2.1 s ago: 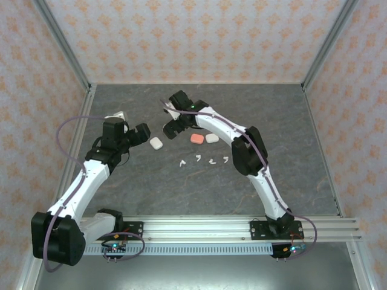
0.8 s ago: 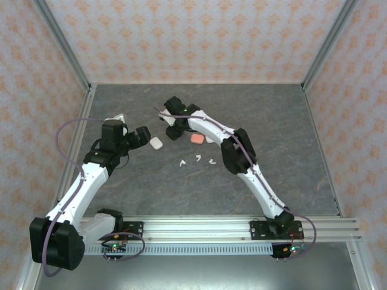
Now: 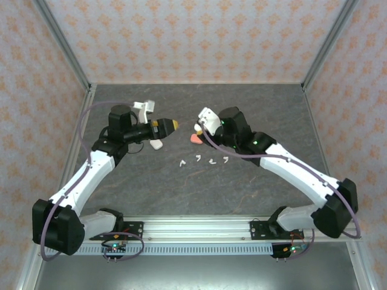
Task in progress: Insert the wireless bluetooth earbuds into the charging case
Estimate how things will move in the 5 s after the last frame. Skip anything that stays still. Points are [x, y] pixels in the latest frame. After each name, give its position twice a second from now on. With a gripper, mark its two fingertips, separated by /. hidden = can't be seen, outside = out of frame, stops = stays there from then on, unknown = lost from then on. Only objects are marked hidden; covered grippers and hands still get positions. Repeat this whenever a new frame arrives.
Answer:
white charging case: [200, 127] [204, 126] [204, 126] [203, 126] [203, 125] [201, 127] [201, 126] [200, 125] [201, 126] [195, 130] [184, 138]
robot's left gripper: [167, 125]/[177, 124] [191, 126]/[199, 129] [200, 127]/[204, 129] [202, 128]/[204, 129] [199, 126]/[200, 127] [197, 127]/[199, 129] [197, 127]/[199, 129] [197, 126]/[199, 128] [198, 128]/[200, 130] [193, 132]/[194, 134] [180, 143]/[182, 145]
robot's right gripper: [201, 131]/[207, 123] [204, 131]/[210, 123] [202, 132]/[208, 123] [202, 133]/[209, 122] [208, 133]/[223, 114] [208, 126]/[221, 114] [206, 125]/[220, 114] [205, 122]/[220, 112] [206, 118]/[221, 108] [214, 114]/[229, 109] [207, 138]/[220, 136]

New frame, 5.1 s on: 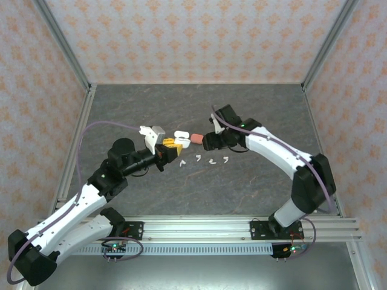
white charging case: [182, 140] [181, 140] [181, 140] [183, 141] [183, 141] [183, 141] [183, 141] [183, 141] [183, 141] [187, 133] [192, 129]
white earbud: [212, 162] [212, 162] [212, 162] hidden hidden [210, 163] [209, 163] [209, 163] [208, 163] hidden [193, 123]
robot's left gripper: [179, 143]/[181, 145] [178, 143]/[181, 145] [179, 143]/[181, 145] [180, 143]/[182, 145] [180, 144]/[182, 145] [180, 144]/[182, 146] [180, 143]/[182, 145] [180, 143]/[182, 145] [180, 143]/[182, 145] [184, 136]/[186, 138] [190, 133]/[192, 135]
robot's right gripper: [206, 144]/[219, 142] [205, 158]/[216, 155] [206, 163]/[217, 160] [207, 165]/[216, 162] [202, 171]/[211, 169] [204, 163]/[213, 159] [205, 162]/[212, 158] [206, 162]/[211, 160] [207, 160]/[210, 158] [209, 129]/[212, 127] [198, 118]/[201, 116]

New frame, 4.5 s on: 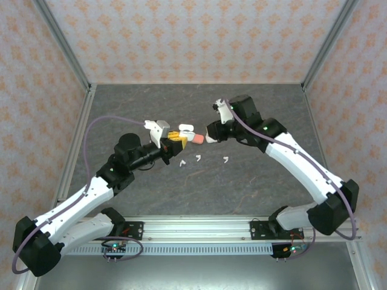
white charging case: [187, 133] [192, 129] [193, 128] [193, 128] [193, 128] [191, 128] [189, 129] [188, 129] [188, 130] [189, 130] [192, 130]
robot's left gripper: [184, 136]/[186, 138] [190, 133]/[192, 135] [190, 132]/[192, 134] [190, 132]/[192, 134] [191, 132]/[192, 134] [190, 132]/[192, 134] [185, 132]/[187, 135] [184, 133]/[186, 135] [184, 133]/[186, 136] [184, 133]/[186, 136] [189, 133]/[191, 135]
robot's right gripper: [209, 129]/[212, 128] [198, 118]/[201, 116] [193, 118]/[196, 116] [191, 124]/[194, 122] [189, 127]/[194, 124] [201, 115]/[212, 110] [219, 133]/[232, 132] [221, 156]/[231, 155] [223, 158]/[230, 158] [224, 157]/[228, 157] [224, 135]/[228, 134]

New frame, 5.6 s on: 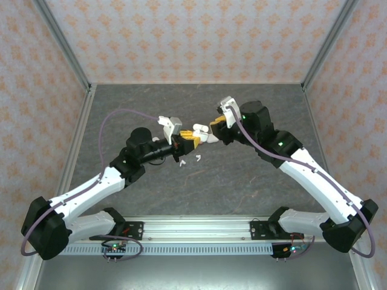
white charging case: [201, 133] [202, 134] [202, 134] [202, 134] [203, 135] [203, 135] [202, 131] [201, 124] [201, 116] [202, 109] [203, 103]
white earbud: [200, 132] [201, 133] [201, 133] [201, 133] [202, 134] [202, 134] [201, 130] [198, 122] [198, 116] [199, 110] [200, 105]
white earbud: hidden [205, 131] [204, 132] [204, 133] [204, 133] [204, 134] [205, 130] [204, 122] [205, 115] [205, 108] [206, 103]
robot's left gripper: [197, 136]/[199, 138] [198, 136]/[200, 138] [199, 136]/[200, 139] [199, 136]/[201, 139] [199, 136]/[201, 139] [199, 137]/[201, 139] [199, 133]/[200, 135] [197, 128]/[199, 131] [195, 108]/[198, 111] [200, 108]/[202, 111] [200, 108]/[202, 111]
robot's right gripper: [212, 124]/[216, 121] [208, 126]/[212, 123] [206, 127]/[210, 124] [206, 129]/[210, 126] [205, 130]/[210, 126] [205, 130]/[210, 126] [204, 121]/[216, 115] [214, 110]/[228, 107] [210, 98]/[223, 92] [206, 102]/[216, 97] [204, 103]/[212, 98]

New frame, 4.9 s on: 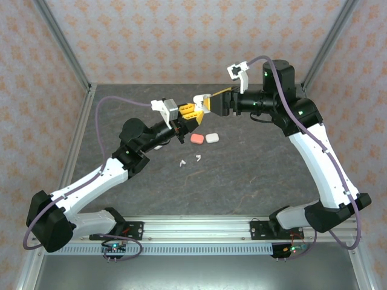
robot's right gripper: [205, 102]/[213, 98] [203, 104]/[210, 100] [206, 101]/[216, 95] [207, 99]/[220, 93] stops

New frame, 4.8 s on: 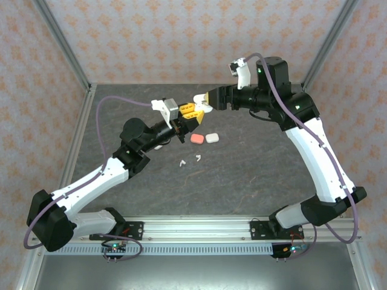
white charging case: [203, 103] [203, 103] [203, 103] [203, 103] [203, 103] [203, 103] [203, 103] [204, 105] [201, 108] [196, 113] [185, 128]
robot's left gripper: [200, 107]/[202, 110] [200, 107]/[202, 110] [200, 107]/[202, 110] [200, 107]/[202, 110] [200, 107]/[202, 110] [199, 107]/[202, 110] [200, 107]/[202, 110] [200, 107]/[202, 110] [202, 109]/[204, 112] [198, 114]/[200, 116] [182, 130]/[185, 130]
robot's right gripper: [207, 96]/[221, 93] [208, 98]/[221, 94] [209, 99]/[221, 95] [209, 100]/[222, 96] [210, 102]/[223, 98] [209, 105]/[224, 100] [203, 100]/[214, 97] [200, 100]/[208, 97] [205, 105]/[213, 99] [218, 99]/[239, 97] [229, 109]/[253, 109]

